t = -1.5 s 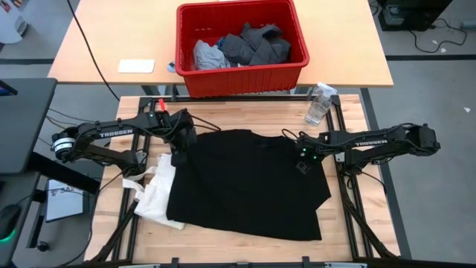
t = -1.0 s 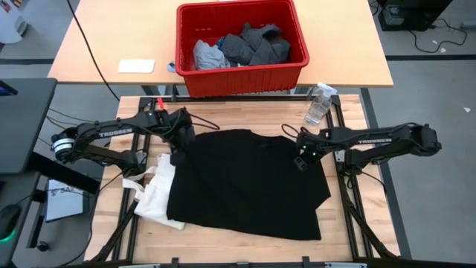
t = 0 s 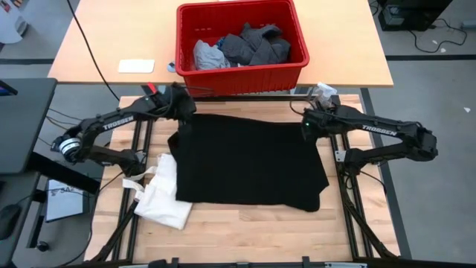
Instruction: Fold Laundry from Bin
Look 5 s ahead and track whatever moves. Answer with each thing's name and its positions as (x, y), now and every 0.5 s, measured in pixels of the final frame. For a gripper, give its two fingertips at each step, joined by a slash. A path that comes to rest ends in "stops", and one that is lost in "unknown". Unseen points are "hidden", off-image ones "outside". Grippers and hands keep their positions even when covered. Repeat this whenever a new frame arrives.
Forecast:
black t-shirt: (249, 162) (249, 164) (249, 166) (249, 167) (250, 169) (250, 170) (250, 170) (250, 170) (250, 170) (252, 171) (255, 172)
robot's left gripper: (193, 115)/(193, 115) (187, 119)/(190, 125) (201, 163)/(199, 170) (210, 190)/(208, 198) (203, 195)/(203, 202) (212, 195)/(215, 202) (218, 198)/(224, 200) (230, 213)/(236, 212) (233, 219)/(238, 218) (234, 208)/(240, 206) (240, 220)/(246, 218)
robot's right gripper: (320, 131)/(320, 131) (313, 131)/(320, 129) (285, 164)/(290, 159) (307, 203)/(309, 200) (318, 217)/(320, 214) (312, 231)/(313, 228) (276, 189)/(276, 183) (251, 143)/(253, 136) (251, 140)/(253, 131) (260, 142)/(260, 142) (260, 145)/(264, 139)

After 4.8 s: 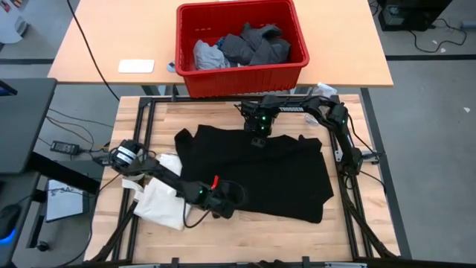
black t-shirt: (255, 172) (255, 172) (255, 172) (255, 172) (256, 174) (257, 175) (259, 174) (262, 172) (264, 171) (241, 145) (232, 129)
robot's left gripper: (241, 206)/(247, 204) (230, 213)/(236, 210) (231, 195)/(236, 193) (231, 188)/(232, 188) (229, 199)/(229, 199) (229, 200)/(230, 200) (229, 198)/(230, 198) (237, 191)/(238, 191) (228, 178)/(228, 178) (199, 155)/(199, 155) (185, 112)/(186, 113)
robot's right gripper: (261, 145)/(264, 140) (259, 146)/(263, 139) (262, 146)/(265, 139) (263, 142)/(263, 140) (268, 142)/(269, 140) (257, 144)/(261, 136) (258, 145)/(258, 145) (264, 132)/(264, 131) (274, 116)/(274, 116) (280, 107)/(280, 106) (272, 87)/(273, 87)

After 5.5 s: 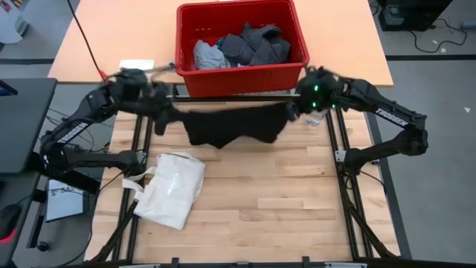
black t-shirt: (234, 125) (242, 167) (249, 189) (250, 194) (250, 176) (252, 161) (253, 158) (251, 157) (252, 157) (252, 158) (251, 162)
robot's left gripper: (189, 120)/(189, 121) (199, 185)/(199, 186) (207, 232)/(207, 232) (207, 210)/(208, 210) (206, 162)/(206, 163) (203, 144)/(204, 145) (201, 137)/(204, 141) (211, 135)/(215, 140) (227, 151)/(230, 156) (223, 172)/(228, 176) (221, 174)/(224, 177)
robot's right gripper: (286, 107)/(286, 107) (293, 172)/(294, 172) (302, 218)/(302, 218) (294, 198)/(294, 198) (288, 158)/(289, 158) (288, 139)/(290, 138) (281, 135)/(288, 135) (260, 144)/(264, 141) (279, 132)/(285, 131) (280, 147)/(286, 144) (269, 155)/(273, 149)

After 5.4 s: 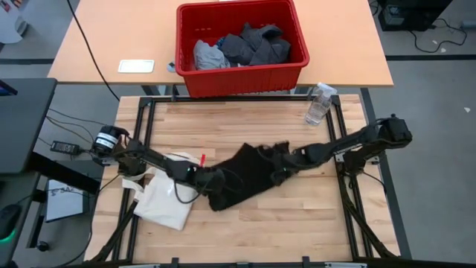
black t-shirt: (249, 175) (251, 180) (252, 184) (252, 184) (251, 179) (249, 172) (245, 164) (242, 158) (244, 157) (245, 158) (247, 161)
robot's left gripper: (219, 195)/(220, 197) (219, 187)/(220, 190) (213, 167)/(217, 173) (214, 175)/(215, 180) (213, 178)/(214, 180) (216, 173)/(216, 173) (203, 167)/(203, 167) (198, 153)/(200, 155) (214, 156)/(218, 161) (228, 185)/(230, 191) (220, 192)/(223, 198)
robot's right gripper: (274, 174)/(279, 170) (275, 165)/(279, 160) (277, 150)/(285, 143) (282, 157)/(290, 151) (282, 160)/(286, 156) (277, 143)/(277, 143) (270, 125)/(271, 125) (266, 121)/(267, 120) (270, 114)/(275, 109) (274, 146)/(275, 145) (287, 165)/(288, 164)

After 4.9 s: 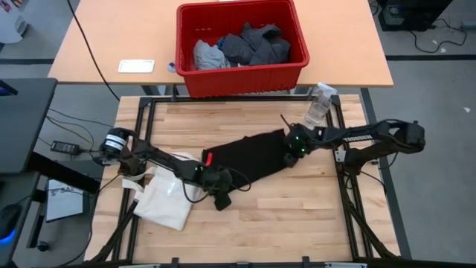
black t-shirt: (246, 159) (248, 168) (248, 168) (251, 173) (252, 174) (255, 180) (258, 187) stops
robot's left gripper: (223, 192)/(225, 198) (217, 189)/(221, 194) (230, 182)/(234, 187) (226, 174)/(231, 178) (228, 174)/(232, 178) (225, 179)/(230, 182) (225, 175)/(230, 179) (218, 174)/(224, 178) (207, 185)/(218, 190) (213, 187)/(223, 193) (213, 173)/(223, 180)
robot's right gripper: (285, 159)/(285, 158) (286, 183)/(287, 182) (280, 154)/(280, 154) (289, 171)/(289, 171) (276, 153)/(277, 153) (280, 178)/(280, 177) (282, 211)/(282, 211) (257, 173)/(258, 170) (246, 157)/(250, 150) (245, 154)/(248, 147) (246, 148)/(249, 143)

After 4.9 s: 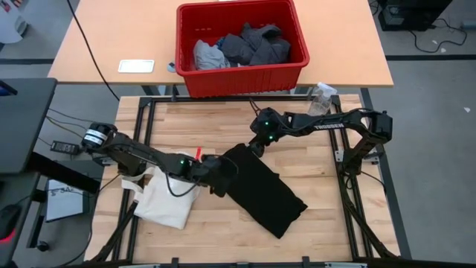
black t-shirt: (260, 190) (260, 190) (260, 190) (262, 194) (264, 204) (264, 208) (264, 208) (264, 208) (264, 207) (264, 202) (264, 198)
robot's left gripper: (215, 177)/(225, 184) (211, 171)/(220, 179) (213, 178)/(221, 182) (216, 171)/(224, 174) (215, 175)/(223, 177) (219, 181)/(227, 184) (222, 177)/(230, 179) (227, 169)/(236, 175) (229, 178)/(240, 182) (236, 168)/(245, 172) (246, 163)/(251, 166)
robot's right gripper: (245, 149)/(249, 144) (248, 146)/(251, 139) (252, 152)/(255, 146) (263, 170)/(265, 165) (268, 180)/(271, 176) (260, 157)/(264, 153) (272, 168)/(280, 160) (284, 167)/(293, 158) (276, 170)/(284, 165) (269, 166)/(277, 162) (267, 164)/(271, 162)

